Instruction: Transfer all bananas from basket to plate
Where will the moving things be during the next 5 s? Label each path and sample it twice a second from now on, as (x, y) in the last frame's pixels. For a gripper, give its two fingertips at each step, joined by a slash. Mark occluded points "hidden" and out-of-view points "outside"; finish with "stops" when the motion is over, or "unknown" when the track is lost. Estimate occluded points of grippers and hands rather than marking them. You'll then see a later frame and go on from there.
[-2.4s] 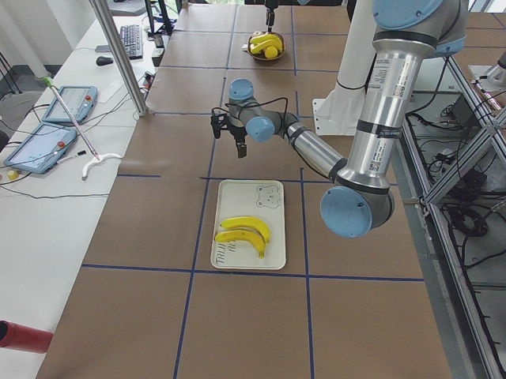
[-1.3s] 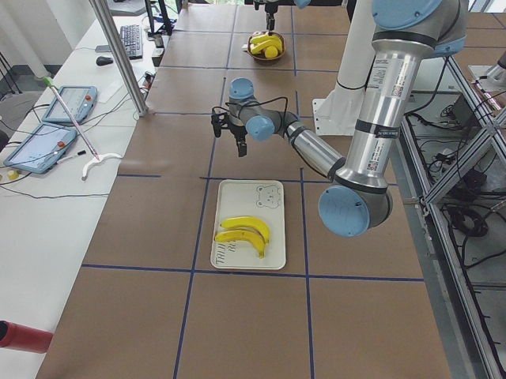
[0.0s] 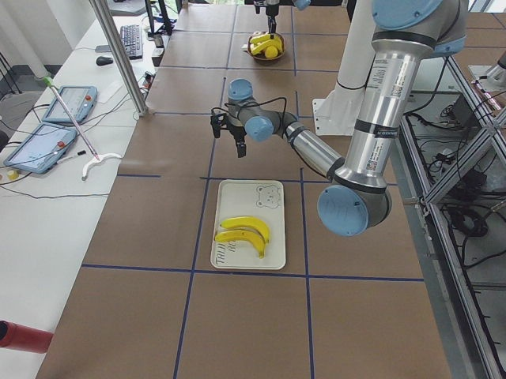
yellow banana: (265, 39) (266, 32) (267, 25) (268, 19) (255, 22) (252, 33) (259, 51) (267, 69) (269, 73) (269, 73) (266, 79)
robot's left gripper: (240, 157)/(237, 139) (240, 157)/(237, 139) (241, 156)/(237, 139) (241, 155)/(237, 138) (242, 150)/(238, 133) (243, 122)/(239, 104) (246, 95)/(241, 75) (254, 82)/(250, 62) (262, 80)/(258, 61) (261, 75)/(260, 68) (259, 77)/(257, 70)
robot's right gripper: (273, 39)/(271, 35) (272, 38)/(271, 36) (275, 32)/(274, 29) (273, 16)/(272, 14) (259, 11)/(258, 11) (253, 33)/(253, 33) (263, 61)/(263, 61) (273, 71)/(273, 72) (274, 72)/(273, 73) (274, 72)/(273, 72) (275, 65)/(274, 67)

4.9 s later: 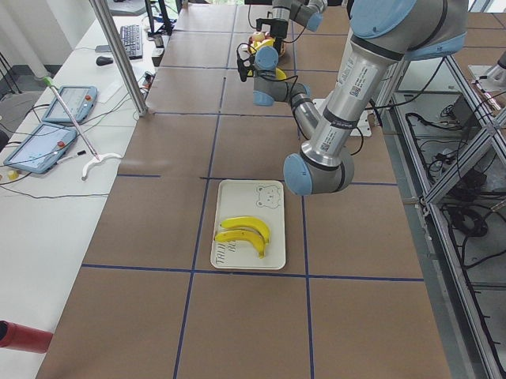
yellow banana: (270, 73) (251, 99) (246, 136) (244, 175) (242, 202) (243, 209) stops
robot's left gripper: (260, 76)/(259, 68) (245, 98)/(243, 91) (234, 150)/(233, 143) (235, 192)/(233, 186) (235, 209)/(232, 200) (236, 205)/(231, 188) (240, 186)/(236, 168) (241, 173)/(237, 155) (245, 156)/(240, 138) stops
robot's right gripper: (275, 67)/(274, 68) (275, 60)/(273, 63) (273, 57)/(272, 59) (271, 57)/(271, 58) (270, 57)/(270, 58) (265, 56)/(266, 55) (266, 46)/(268, 42) (269, 42)/(268, 37) (266, 39)/(265, 35) (267, 41)/(266, 37) (270, 45)/(269, 40)

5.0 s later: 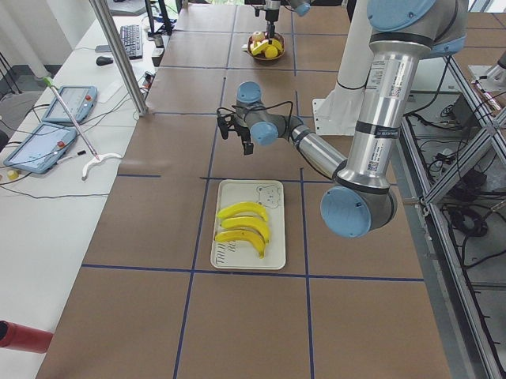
yellow banana: (267, 45) (267, 45) (266, 46) (262, 53) (258, 60) (256, 68) (259, 76) (263, 84) stops
robot's left gripper: (246, 154)/(240, 136) (246, 154)/(240, 136) (246, 152)/(240, 134) (245, 140)/(240, 122) (249, 113)/(243, 95) (250, 101)/(244, 82) (251, 91)/(245, 74) (252, 90)/(246, 74) (256, 89)/(251, 73) (257, 87)/(253, 74) (257, 84)/(255, 78)
robot's right gripper: (270, 45)/(269, 40) (272, 46)/(271, 43) (271, 41)/(270, 39) (264, 31)/(263, 31) (254, 45)/(254, 45) (261, 67)/(261, 68) (271, 81)/(270, 82) (272, 82)/(271, 83) (272, 82)/(271, 83) (272, 83)/(271, 83) (273, 78)/(272, 80)

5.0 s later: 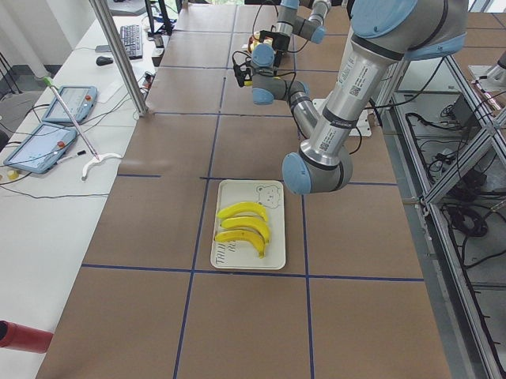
yellow banana: (264, 83) (256, 102) (250, 143) (247, 189) (247, 193) stops
robot's left gripper: (257, 85)/(255, 78) (248, 103)/(245, 97) (234, 159)/(233, 153) (238, 192)/(237, 185) (241, 195)/(239, 183) (242, 186)/(239, 167) (221, 198)/(224, 178) (206, 230)/(214, 206) (218, 264)/(223, 236) (229, 275)/(232, 246) (229, 276)/(232, 247)
robot's right gripper: (274, 77)/(272, 79) (275, 71)/(273, 73) (272, 66)/(271, 67) (270, 66)/(269, 66) (267, 64)/(267, 64) (252, 49)/(252, 46) (241, 27)/(239, 20) (234, 4)/outside outside outside outside

